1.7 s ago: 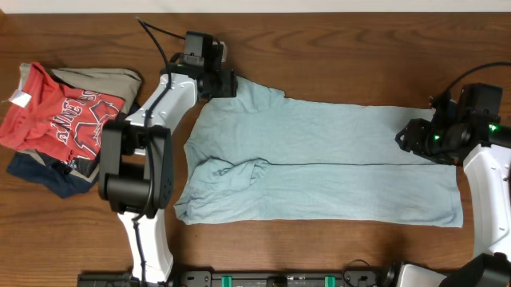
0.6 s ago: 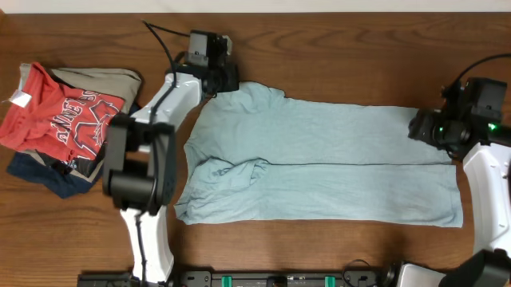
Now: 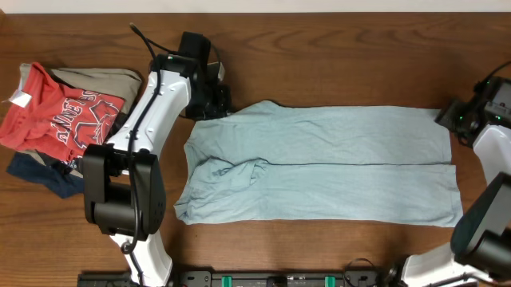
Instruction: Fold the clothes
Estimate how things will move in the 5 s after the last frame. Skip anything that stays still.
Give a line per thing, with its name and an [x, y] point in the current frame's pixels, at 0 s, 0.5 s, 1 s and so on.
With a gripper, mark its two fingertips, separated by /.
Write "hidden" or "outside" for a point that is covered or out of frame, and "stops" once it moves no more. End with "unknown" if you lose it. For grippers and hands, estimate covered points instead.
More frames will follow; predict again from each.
light blue t-shirt: [316, 163] [316, 163] [316, 163] [316, 166] [317, 173] [319, 182] [321, 188] stops
robot's left gripper: [226, 113]/[227, 113] [232, 116]/[233, 116] [232, 116]/[233, 116] [232, 116]/[233, 116] [221, 119]/[222, 119] [211, 153]/[211, 153] [214, 179]/[215, 178] [217, 207]/[218, 207] [216, 203]/[217, 203] [208, 181]/[216, 180] [204, 175]/[211, 174]
robot's right gripper: [444, 112]/[465, 124] [440, 113]/[458, 124] [437, 111]/[450, 118] [440, 113]/[440, 113] [439, 130]/[439, 130] [457, 150]/[458, 151] [472, 162]/[472, 162] [472, 170]/[475, 171] [469, 171]/[477, 177] [460, 168]/[477, 181] [458, 168]/[477, 182]

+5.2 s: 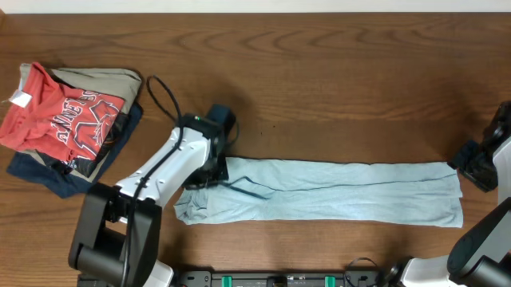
light blue t-shirt: [319, 191] [319, 191] [319, 191] [319, 191] [323, 181] [323, 155] [313, 149] [311, 149] [311, 149] [311, 149] [306, 148]
robot's left gripper: [205, 185]/[207, 185] [201, 188]/[205, 188] [204, 171]/[211, 171] [212, 189]/[219, 188] [219, 167]/[228, 166] [215, 141]/[224, 138] [196, 137]/[213, 129] [183, 140]/[207, 129] [182, 152]/[207, 141] [182, 152]/[207, 141] [182, 156]/[207, 145]
robot's right gripper: [458, 168]/[477, 182] [456, 167]/[476, 182] [452, 181]/[456, 184] [425, 194]/[430, 198] [429, 180]/[435, 185] [422, 156]/[429, 162] [410, 143]/[422, 151] [422, 126]/[452, 131] [424, 148]/[449, 153] [432, 152]/[433, 152] [441, 137]/[441, 137]

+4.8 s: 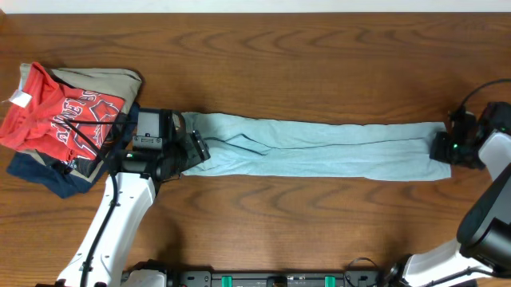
light blue t-shirt: [311, 149] [298, 148] [288, 147] [286, 147] [283, 147] [283, 147] [283, 147] [282, 147] [282, 147] [280, 148] [265, 150]
robot's left gripper: [182, 156]/[207, 145] [182, 159]/[207, 148] [182, 164]/[207, 152] [181, 165]/[207, 154] [181, 165]/[207, 154] [181, 165]/[207, 154] [176, 157]/[209, 151] [183, 142]/[213, 140] [194, 143]/[204, 142] [199, 153]/[200, 153] [183, 149]/[184, 149]
robot's right gripper: [436, 150]/[436, 150] [399, 134]/[399, 134] [353, 135]/[353, 135] [337, 139]/[337, 139] [317, 140]/[331, 139] [316, 140]/[335, 140] [342, 143]/[365, 145] [349, 150]/[374, 153] [349, 150]/[374, 153] [362, 149]/[389, 153] [377, 148]/[404, 154]

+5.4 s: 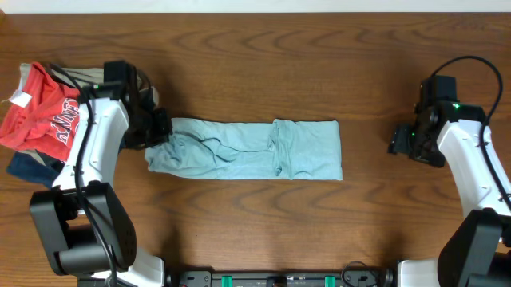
light blue t-shirt: [244, 150] [269, 150] [291, 150] [291, 150] [291, 150] [293, 150] [294, 150] stops
robot's left gripper: [169, 136]/[170, 136] [256, 129]/[257, 129] [306, 136]/[307, 136] [281, 127]/[282, 127] [271, 116]/[272, 116] [298, 128]/[299, 128] [318, 130]/[319, 130] [329, 135]/[350, 139] [236, 121]/[257, 119] [212, 137]/[235, 132] [211, 139]/[234, 133]
robot's right gripper: [394, 149]/[423, 158] [395, 151]/[424, 160] [392, 152]/[420, 161] [389, 152]/[417, 161] [388, 152]/[417, 161] [388, 152]/[417, 161] [388, 152]/[417, 161] [385, 150]/[414, 160] [336, 143]/[358, 144] [305, 159]/[318, 157] [348, 173]/[369, 174]

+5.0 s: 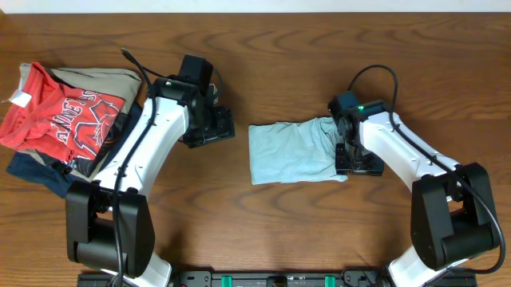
light blue t-shirt: [297, 151] [297, 152] [298, 152] [299, 153] [300, 153] [300, 153] [300, 153] [300, 152] [291, 151] [286, 151] [286, 151]
robot's left gripper: [211, 139]/[234, 133] [212, 136]/[235, 130] [221, 134]/[244, 130] [223, 134]/[246, 130] [228, 125]/[258, 124] [238, 129]/[268, 130] [245, 103]/[271, 108] [254, 125]/[278, 130] [240, 171]/[259, 172] [217, 144]/[249, 143] [239, 121]/[268, 124]
robot's right gripper: [348, 172]/[369, 173] [322, 122]/[342, 122] [320, 135]/[320, 135] [347, 137]/[356, 138] [355, 138]/[364, 139] [331, 148]/[340, 147] [320, 180]/[329, 179] [325, 185]/[335, 185] [332, 130]/[342, 130] [338, 155]/[353, 156] [343, 164]/[361, 164]

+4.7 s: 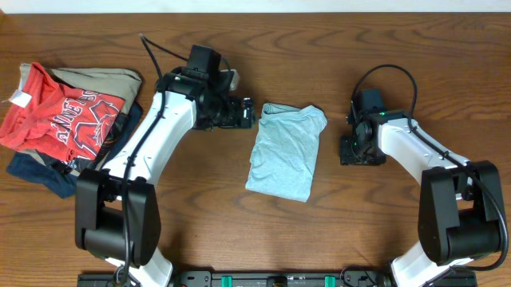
light blue t-shirt: [286, 151] [286, 151] [272, 144] [256, 136] [160, 76] [89, 73] [62, 105] [62, 105] [63, 106] [69, 108] [72, 109]
robot's left gripper: [225, 119]/[257, 120] [245, 127]/[272, 129] [279, 144]/[285, 145] [239, 117]/[240, 117] [140, 58]/[141, 58] [60, 63]/[62, 63] [1, 123]/[36, 96] outside/[24, 55] [34, 108]/[59, 79] [66, 126]/[85, 97] [42, 78]/[69, 50]
robot's right gripper: [342, 159]/[359, 160] [343, 164]/[361, 165] [344, 165]/[362, 166] [350, 167]/[368, 167] [358, 168]/[376, 169] stops

